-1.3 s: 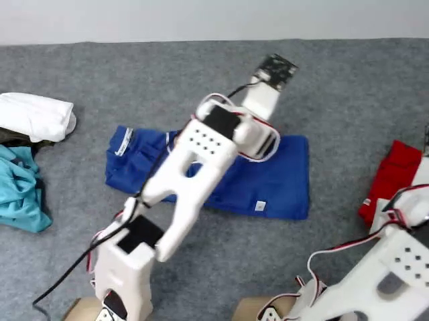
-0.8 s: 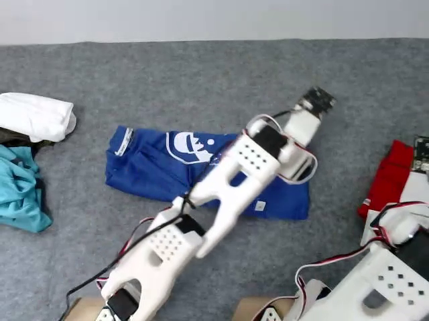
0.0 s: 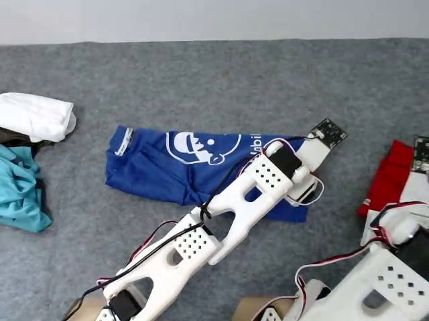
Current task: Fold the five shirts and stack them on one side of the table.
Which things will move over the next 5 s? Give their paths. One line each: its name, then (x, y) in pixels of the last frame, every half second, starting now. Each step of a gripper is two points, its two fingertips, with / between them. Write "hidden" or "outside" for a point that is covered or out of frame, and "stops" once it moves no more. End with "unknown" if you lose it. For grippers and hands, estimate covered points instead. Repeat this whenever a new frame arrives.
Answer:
left gripper: (286, 180)/(303, 191) (287, 177)/(299, 185) (287, 175)/(295, 180) (287, 173)/(293, 176) (286, 175)/(297, 180) (285, 177)/(302, 184) (285, 178)/(301, 185) (288, 177)/(294, 180) (270, 159)/(275, 161) (269, 155)/(277, 157) (282, 163)/(295, 167)

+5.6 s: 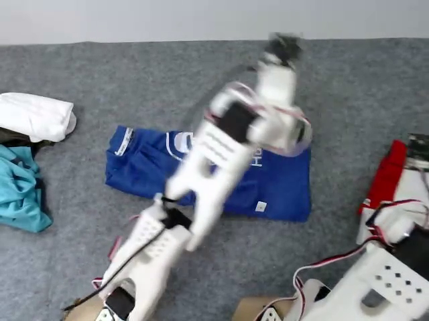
blue printed shirt: (209, 172) (209, 172) (209, 172) (209, 172) (209, 172) (209, 172) (209, 172) (210, 172) (221, 170) (244, 174) (234, 172)
left gripper: (263, 137)/(280, 141) (107, 102)/(122, 102) (10, 157)/(21, 152) outside outside outside outside outside outside outside outside
right gripper: (380, 245)/(385, 247) (331, 215)/(337, 215) (306, 178)/(318, 177) (300, 175)/(316, 174) (296, 172)/(314, 172) (293, 175)/(312, 174) (292, 176)/(306, 176) (299, 174)/(303, 174) (314, 171)/(319, 172) (337, 177)/(342, 178) (299, 171)/(303, 170)

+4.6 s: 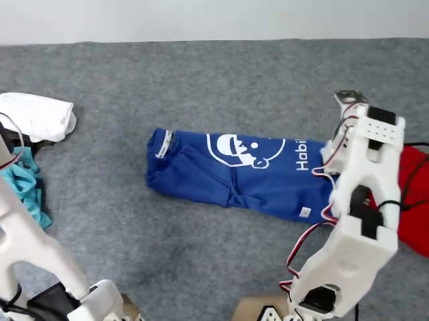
blue printed shirt: (249, 175) (231, 172) (212, 169) (199, 167) (197, 167) stops
right gripper: (342, 179)/(347, 180) (288, 169)/(292, 168) (235, 159)/(238, 156) (197, 152)/(200, 149) (184, 151)/(187, 148) (170, 150)/(173, 146) (192, 145)/(195, 141) (190, 171)/(192, 167) (177, 161)/(180, 157) (171, 168)/(174, 164) (165, 174)/(168, 170)

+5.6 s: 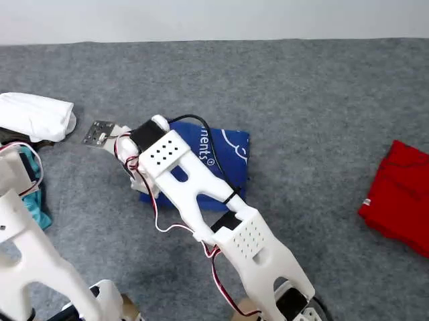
right gripper: (161, 183)/(164, 179) (160, 185)/(162, 181) (156, 185)/(159, 181) (152, 193)/(156, 186) (161, 173)/(166, 165) (156, 189)/(161, 181) (159, 179)/(165, 171) (167, 155)/(172, 147) (175, 154)/(180, 146) (171, 155)/(175, 147) (179, 149)/(184, 141)

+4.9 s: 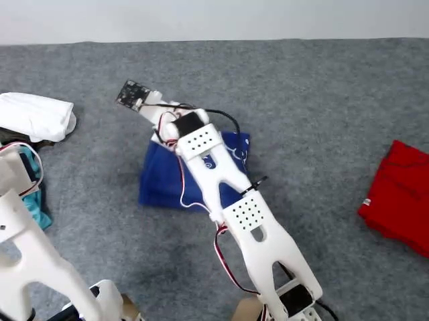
right gripper: (180, 150)/(185, 142) (174, 148)/(178, 140) (175, 158)/(180, 150) (163, 165)/(168, 157) (160, 185)/(165, 177) (162, 188)/(166, 180) (164, 188)/(168, 180) (155, 198)/(160, 190) (157, 191)/(162, 183) (159, 185)/(164, 177) (161, 179)/(166, 171)

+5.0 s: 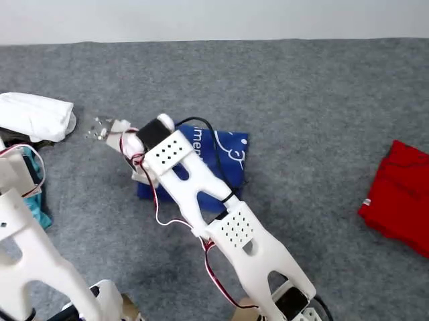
blue printed shirt: (193, 167) (193, 167) (193, 167) (193, 167) (193, 167) (193, 167) (193, 167) (192, 166) (191, 165) (215, 162) (247, 151)
left gripper: (16, 193)/(21, 190) (16, 193)/(21, 190) (16, 193)/(21, 190) (25, 212)/(31, 209) stops
right gripper: (161, 179)/(166, 171) (182, 167)/(199, 161) (203, 156)/(233, 152) (210, 174)/(254, 183) (216, 177)/(256, 186) (208, 170)/(248, 179) (207, 174)/(247, 182) (208, 178)/(236, 183) (208, 177)/(215, 178) (238, 164)/(244, 164) (280, 149)/(285, 146)

